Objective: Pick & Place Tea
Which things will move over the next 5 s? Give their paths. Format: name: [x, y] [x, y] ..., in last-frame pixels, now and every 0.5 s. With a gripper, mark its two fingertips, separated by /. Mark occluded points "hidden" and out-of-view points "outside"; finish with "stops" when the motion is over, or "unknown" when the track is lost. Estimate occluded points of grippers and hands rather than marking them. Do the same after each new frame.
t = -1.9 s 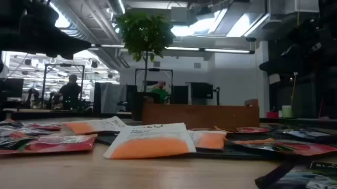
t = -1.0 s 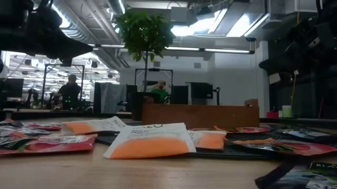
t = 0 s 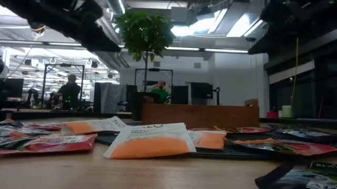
orange and white tea packet: [151, 141] [151, 141] [151, 141] [151, 141] [151, 141] [151, 141] [151, 141] [151, 141] [148, 141] [133, 141] [133, 141]
robot's left gripper: [122, 51]/[122, 51] [124, 52]/[124, 52] [117, 49]/[117, 49] [115, 50]/[115, 49] stops
robot's right gripper: [250, 52]/[250, 52] [257, 53]/[257, 53] [276, 53]/[276, 53] [295, 57]/[295, 57] [298, 67]/[294, 70] [308, 72]/[293, 82] [302, 96]/[288, 103] [303, 118]/[291, 124] [307, 128]/[294, 133] [303, 125]/[290, 134] [301, 118]/[289, 129]

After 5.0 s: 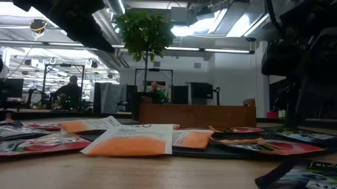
black and green tea packet: [304, 135] [305, 135] [304, 135] [305, 136] [306, 137] [306, 138] [306, 137] [306, 137] [307, 136] [308, 136] [311, 137]
robot's right gripper: [301, 118]/[289, 129] [300, 116]/[287, 127] [299, 120]/[286, 131] [297, 124]/[286, 133] [294, 130]/[293, 130] [286, 129]/[285, 130] [281, 107]/[279, 108] [291, 99]/[281, 109] [300, 111]/[279, 125] [299, 125]/[276, 137] [300, 134]/[277, 142]

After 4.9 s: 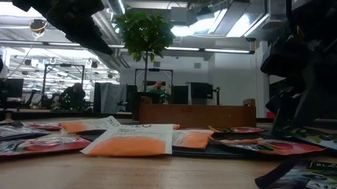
black and green tea packet: [312, 137] [309, 137] [305, 137] stops
robot's left gripper: [112, 54]/[112, 53] [112, 54]/[112, 54] [112, 54]/[112, 54] [113, 53]/[113, 53] [139, 50]/[139, 50] [141, 59]/[141, 59] stops
robot's right gripper: [300, 131]/[277, 140] [286, 137]/[267, 140] [280, 121]/[264, 124] [294, 109]/[276, 119] [304, 102]/[282, 115] [306, 89]/[281, 107] [305, 86]/[280, 101] [286, 58]/[262, 74] [280, 71]/[254, 82] [270, 73]/[247, 81] [267, 76]/[245, 82]

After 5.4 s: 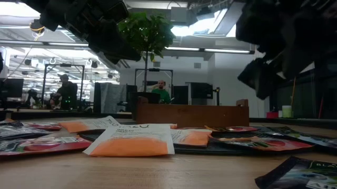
black and green tea packet: [303, 136] [303, 136] [303, 137] [304, 137] [303, 139] [297, 134] [290, 126] [267, 92] [248, 70] [234, 75] [227, 86]
robot's left gripper: [139, 58]/[139, 58] [139, 58]/[139, 58] [136, 62]/[136, 62] [135, 63]/[135, 63] stops
robot's right gripper: [291, 78]/[262, 97] [287, 107]/[254, 119] [300, 122]/[265, 134] [304, 133]/[267, 143] [293, 144]/[273, 148] [277, 149]/[276, 149] [263, 123]/[263, 123] [252, 67]/[252, 67] [243, 48]/[243, 48] [229, 61]/[229, 61] [222, 68]/[222, 68]

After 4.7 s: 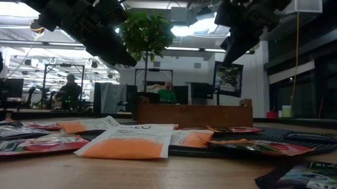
black and green tea packet: [228, 79] [226, 90] [225, 104] [225, 104] [224, 104] [224, 103] [224, 104] [223, 104] [225, 106] stops
robot's right gripper: [225, 64]/[225, 64] [222, 77]/[222, 77] [221, 91]/[221, 91] [219, 91]/[219, 91] [219, 90]/[219, 91] [219, 90]/[219, 90] [218, 90]/[218, 90] [218, 92]/[217, 92] [219, 92]/[219, 92] [222, 93]/[220, 94] [219, 82]/[217, 83]

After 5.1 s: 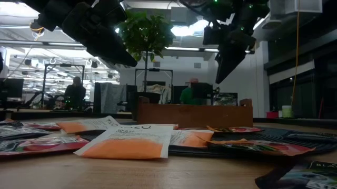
black and green tea packet: [225, 107] [225, 107] [225, 107] [225, 107] [225, 107] [225, 107] [225, 107] [223, 107] [221, 107] [218, 107] [218, 107]
orange and white tea packet: [89, 125] [89, 125] [89, 125] [89, 125] [89, 125] [89, 125] [89, 125] [85, 125] [81, 125] [75, 126] [68, 126]
orange and white tea packet: [129, 142] [129, 142] [129, 142] [129, 142] [129, 142] [129, 142] [129, 142] [126, 143] [123, 144] [118, 145] [117, 145]
wooden box: [195, 115] [195, 115] [195, 115] [195, 115] [195, 115] [195, 115] [195, 115] [192, 115] [190, 115] [187, 115] [186, 115]
robot's left gripper: [136, 65]/[136, 65] [129, 54]/[129, 54] [126, 56]/[126, 56] [127, 56]/[127, 56] [121, 55]/[119, 53] [120, 80]/[117, 75] [117, 103]/[116, 91] [123, 120]/[119, 109] [115, 129]/[106, 119] [109, 127]/[98, 117] [100, 126]/[86, 115]
robot's right gripper: [220, 81]/[218, 82] [221, 57]/[221, 57] [224, 57]/[224, 57] [225, 67]/[224, 68] stops

